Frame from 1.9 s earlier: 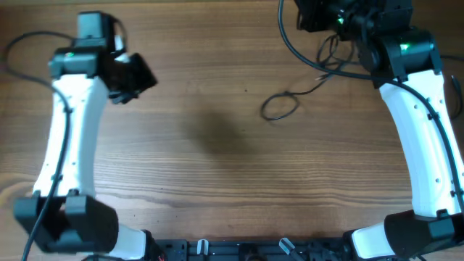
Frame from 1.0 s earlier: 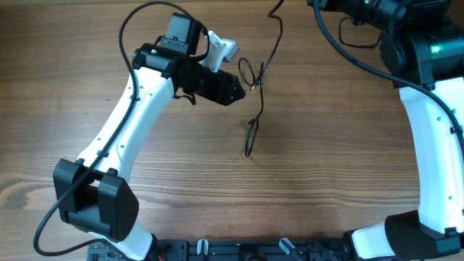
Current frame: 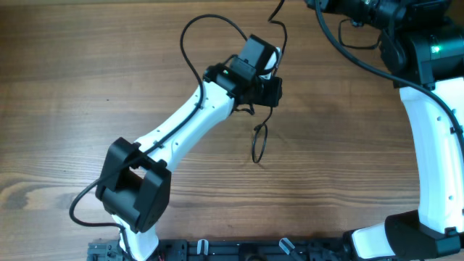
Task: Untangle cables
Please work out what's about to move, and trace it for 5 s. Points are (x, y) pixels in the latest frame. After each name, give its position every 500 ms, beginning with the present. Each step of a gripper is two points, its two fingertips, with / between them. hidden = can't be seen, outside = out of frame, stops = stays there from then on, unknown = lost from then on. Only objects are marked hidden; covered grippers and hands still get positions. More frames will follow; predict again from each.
black cable with looped ends: (262, 116) (260, 118) (254, 117) (259, 117) (274, 124) stops
black cable with silver USB plug: (278, 33) (309, 36) (328, 48) (329, 53) (333, 54) (341, 54) (384, 52) (413, 59) stops
robot's left gripper: (271, 92)/(281, 94) (265, 94)/(271, 94) (257, 91)/(266, 92) (247, 80)/(257, 80) (245, 84)/(262, 84) (251, 94)/(266, 94) (267, 108)/(283, 109) (266, 109)/(283, 110) (233, 90)/(253, 88) (186, 81)/(209, 73) (176, 84)/(201, 76)
robot's right gripper: outside outside (345, 19)/(345, 19) (336, 25)/(336, 25) (335, 27)/(335, 27) (337, 29)/(338, 29) outside (457, 16)/outside (405, 0)/(432, 24) (287, 39)/(321, 40) (259, 74)/(290, 71)

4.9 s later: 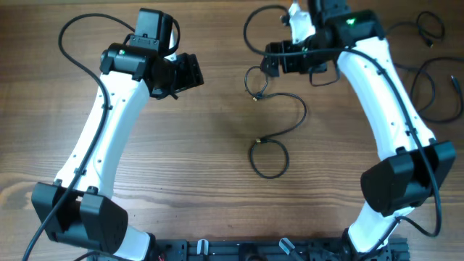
black cable with looped ends: (274, 124) (274, 124) (274, 124) (274, 124) (281, 116) (313, 74) (365, 88) (431, 138) (439, 166) stops
robot's left gripper: (176, 85)/(201, 76) (167, 84)/(194, 74) (148, 83)/(174, 69) (148, 84)/(174, 70) (148, 84)/(174, 70) (148, 84)/(174, 70) (147, 84)/(175, 70) stops
robot's right gripper: (261, 69)/(293, 66) (253, 80)/(280, 78) (263, 92)/(283, 94) (293, 106)/(310, 112) (293, 116)/(305, 120) (297, 87)/(298, 87) outside outside outside (411, 52)/(452, 65) (397, 83)/(442, 88)

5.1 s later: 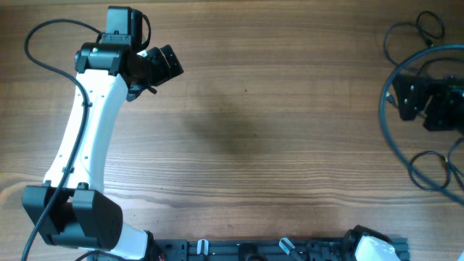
robot's left gripper: (145, 86)/(177, 68) (145, 86)/(178, 68) (145, 86)/(178, 68) (145, 86)/(178, 68) (145, 86)/(178, 68) (133, 57)/(168, 40) (117, 91)/(157, 89) (118, 129)/(156, 127) (122, 139)/(157, 136) stops
robot's right gripper: (393, 76)/(443, 74) (354, 104)/(408, 92) (328, 132)/(372, 121) (324, 138)/(364, 129) stops

